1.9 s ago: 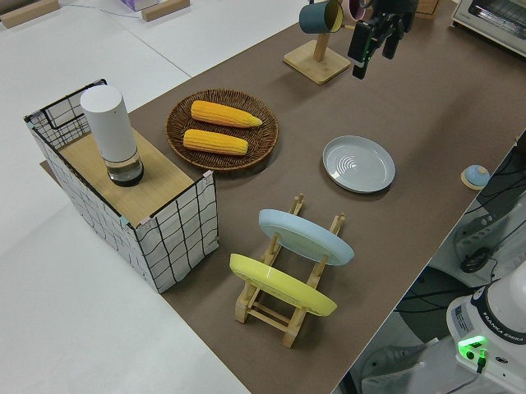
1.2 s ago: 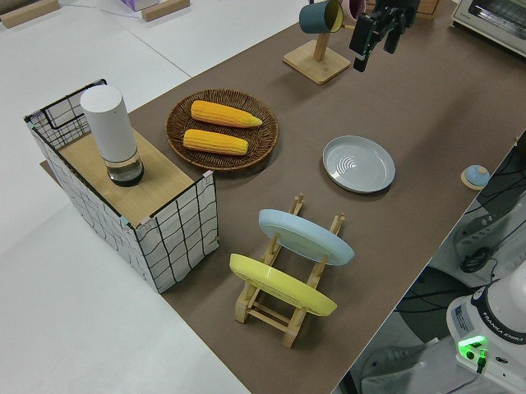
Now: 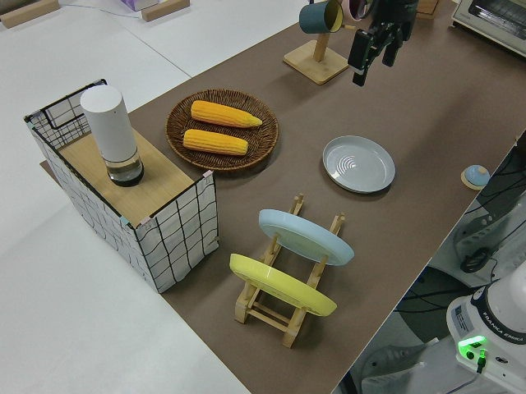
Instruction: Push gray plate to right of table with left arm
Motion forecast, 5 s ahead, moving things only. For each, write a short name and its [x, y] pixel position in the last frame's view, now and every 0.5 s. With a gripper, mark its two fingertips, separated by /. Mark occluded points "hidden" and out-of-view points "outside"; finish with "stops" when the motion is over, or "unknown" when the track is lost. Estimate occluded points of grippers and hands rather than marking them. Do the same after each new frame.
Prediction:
gray plate: [359, 164] [359, 164] [359, 164] [359, 164] [359, 164] [359, 164] [359, 164] [360, 163] [364, 159] [369, 154] [380, 145]
robot's left gripper: [383, 71]/[357, 89] [370, 96]/[345, 115] [358, 124]/[335, 143] [353, 146]/[332, 166] [350, 167]/[329, 186] [349, 172]/[329, 192] [346, 177]/[330, 193] [338, 185]/[337, 186] [338, 184]/[337, 185] [349, 174]/[349, 174] [361, 165]/[361, 165]

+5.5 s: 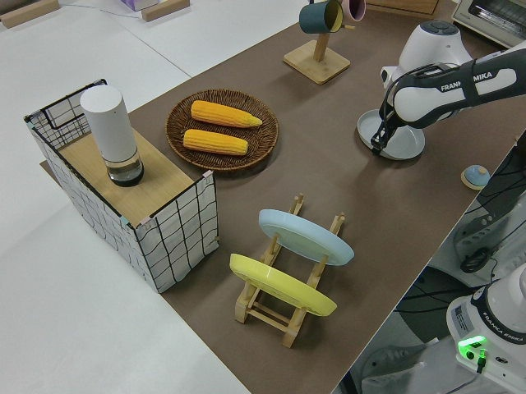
gray plate: [391, 135] [404, 121] [415, 109] [424, 99] [433, 89] [440, 82] stops
robot's left gripper: [375, 153]/[374, 153] [390, 139]/[389, 139] [401, 127]/[401, 127] [412, 115]/[411, 115] [424, 107]/[424, 107] [432, 99]/[432, 99] [433, 97]/[431, 101] [435, 87]/[427, 105] [423, 84]/[415, 102] [417, 83]/[406, 99] [410, 84]/[398, 100]

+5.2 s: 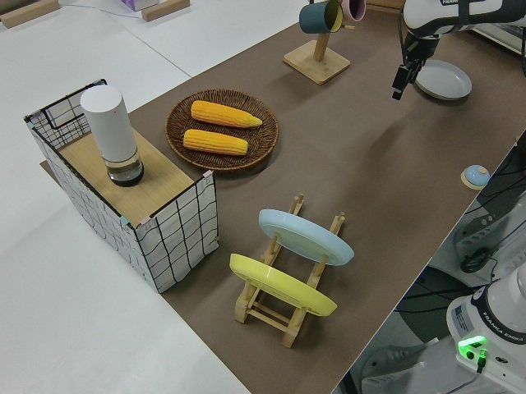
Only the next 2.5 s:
robot's left gripper: [408, 84]/[395, 99] [396, 80]/[380, 96] [383, 83]/[363, 99] [376, 76]/[352, 95] [372, 78]/[345, 96] [374, 66]/[346, 84]

